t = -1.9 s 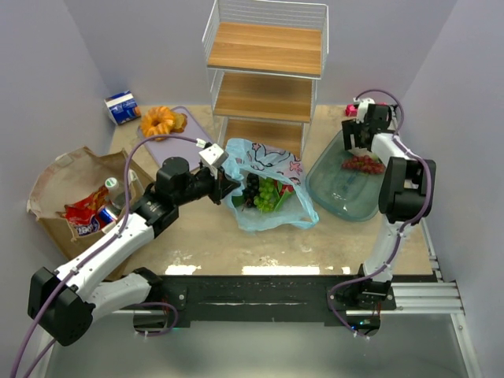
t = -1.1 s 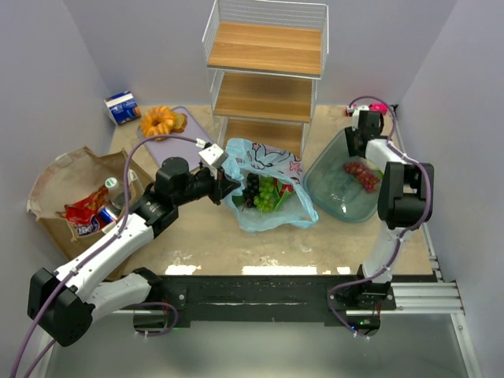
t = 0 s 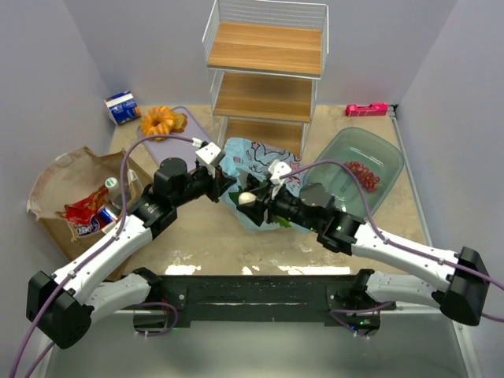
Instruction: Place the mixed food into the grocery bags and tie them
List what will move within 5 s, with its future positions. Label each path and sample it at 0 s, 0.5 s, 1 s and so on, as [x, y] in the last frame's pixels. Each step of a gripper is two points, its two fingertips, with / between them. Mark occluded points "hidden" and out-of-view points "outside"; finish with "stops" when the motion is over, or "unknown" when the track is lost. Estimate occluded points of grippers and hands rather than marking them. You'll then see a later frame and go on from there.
light blue plastic bag: [265, 185] [263, 184] [260, 181] [263, 183] [263, 183] [262, 183] [264, 174] [263, 211] [266, 204] [270, 199] [269, 200]
white radish with green leaves: [258, 206] [249, 198] hidden [245, 183] [245, 183] [245, 183] [257, 181] hidden [269, 198] stops
robot's left gripper: [235, 179]/[235, 179] [235, 178]/[235, 178] [223, 171]/[223, 171] [230, 176]/[230, 176] [230, 176]/[230, 176] [229, 176]/[229, 176] [227, 157]/[227, 157] [219, 155]/[219, 155] [217, 170]/[217, 170] [216, 166]/[232, 178] [183, 112]/[212, 130]
robot's right gripper: [239, 204]/[248, 192] [242, 194]/[254, 184] [234, 176]/[254, 161] [250, 185]/[272, 166] [290, 215]/[315, 207] [293, 226]/[308, 222] [305, 173]/[305, 173] [313, 167]/[313, 167] [313, 162]/[314, 161] [298, 164]/[327, 152] [270, 146]/[296, 120]

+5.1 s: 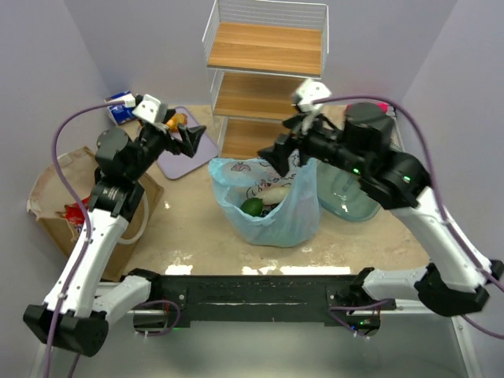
light blue plastic bag: [269, 200] [269, 200] [269, 200] [271, 200] [275, 201] [276, 203] [277, 205] [278, 208] [275, 205] stops
robot's left gripper: [176, 111]/[204, 126] [169, 124]/[193, 135] [167, 123]/[190, 135] [187, 131]/[202, 153] [224, 148]/[228, 180] [254, 156]/[256, 186] [271, 178]/[272, 195] [275, 192]/[275, 195] [266, 176]/[266, 176] [255, 180]/[255, 180] [253, 179]/[253, 179]
robot's right gripper: [258, 151]/[281, 123] [211, 183]/[220, 151] [208, 181]/[212, 161] [226, 154]/[226, 153] [244, 157]/[244, 156] [245, 164]/[245, 164] [250, 165]/[250, 164] [254, 165]/[254, 165] [266, 160]/[288, 133] [290, 188]/[310, 155] [291, 179]/[312, 151]

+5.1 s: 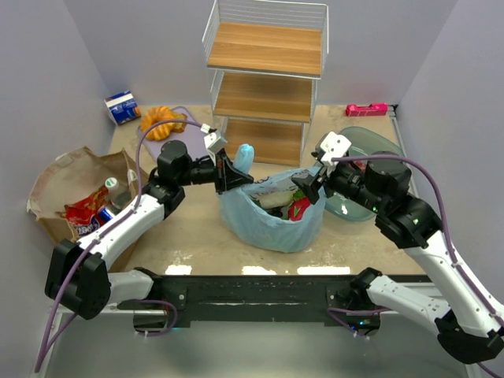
light blue plastic bag: [272, 206] [271, 202] [265, 198] [249, 210] [246, 206] [247, 206] [248, 207] [250, 211] [252, 216] stops
robot's left gripper: [253, 179]/[253, 179] [245, 173]/[245, 173] [234, 161]/[234, 161] [222, 165]/[222, 165] [212, 163]/[212, 163] [214, 164]/[214, 164] [215, 164]/[215, 164] [224, 170]/[224, 170] [248, 183]/[248, 183] [237, 178]/[245, 193] [234, 172]/[244, 193]
robot's right gripper: [293, 177]/[312, 153] [304, 162]/[304, 162] [296, 141]/[297, 140] [246, 168]/[258, 150] [279, 149]/[289, 122] [284, 180]/[288, 148] [276, 187]/[277, 159] [274, 181]/[274, 175] [258, 186]/[258, 186] [255, 188]/[255, 187] [247, 189]/[247, 189]

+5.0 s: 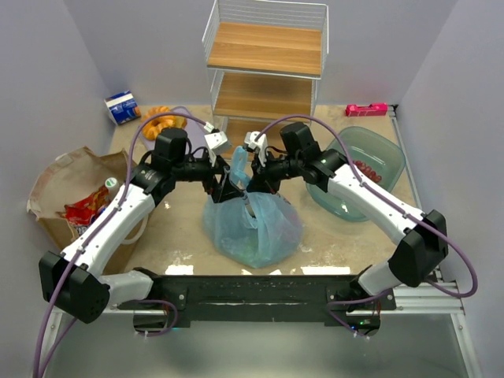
robot's left gripper: [234, 172]/[244, 193] [240, 175]/[246, 189] [246, 183]/[246, 183] [246, 188]/[246, 188] [248, 192]/[248, 192] [247, 188]/[248, 193] [245, 182]/[247, 201] [239, 161]/[247, 187] [260, 167]/[265, 179] [250, 168]/[250, 168] [251, 170]/[251, 170]
robot's right gripper: [247, 189]/[247, 189] [245, 193]/[245, 192] [248, 198]/[250, 191] [250, 176]/[260, 158] [242, 172]/[247, 165] [249, 168]/[249, 167] [251, 167]/[252, 167] [253, 169]/[253, 169] [254, 169]/[254, 169] [260, 168]/[261, 168] [260, 184]/[260, 183]

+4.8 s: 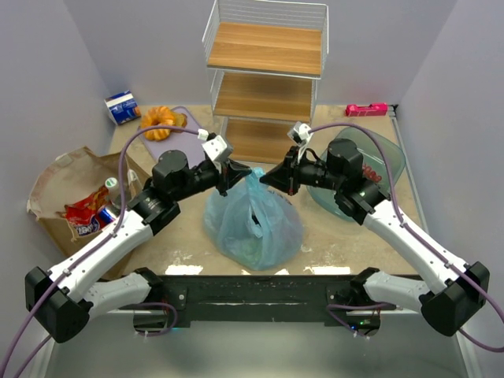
robot's left gripper: [250, 169]/[250, 169] [257, 176]/[257, 176] [258, 178]/[258, 178] [257, 179]/[257, 179] [234, 159]/[248, 182] [227, 170]/[236, 186] [241, 184]/[245, 195] [248, 189]/[251, 203] [251, 197]/[251, 197] [254, 203]/[254, 203] [255, 206]/[255, 206]
robot's right gripper: [260, 179]/[261, 178] [258, 190]/[261, 182] [259, 201]/[270, 179] [257, 202]/[263, 185] [260, 195]/[260, 195] [261, 193]/[261, 193] [257, 190]/[257, 190] [251, 198]/[251, 198] [252, 200]/[253, 198] [259, 190]/[269, 173] [250, 186]/[252, 180]

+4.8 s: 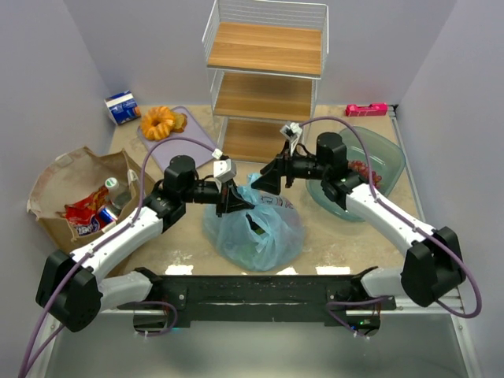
robot's right gripper: [252, 185]/[260, 172] [252, 184]/[252, 183] [254, 195]/[254, 195] [253, 211]/[253, 211] [259, 217]/[269, 200] [260, 227]/[277, 204] [260, 227]/[278, 206] [269, 204]/[273, 201] [271, 203]/[274, 201] [264, 199]/[285, 180] [256, 192]/[261, 186]

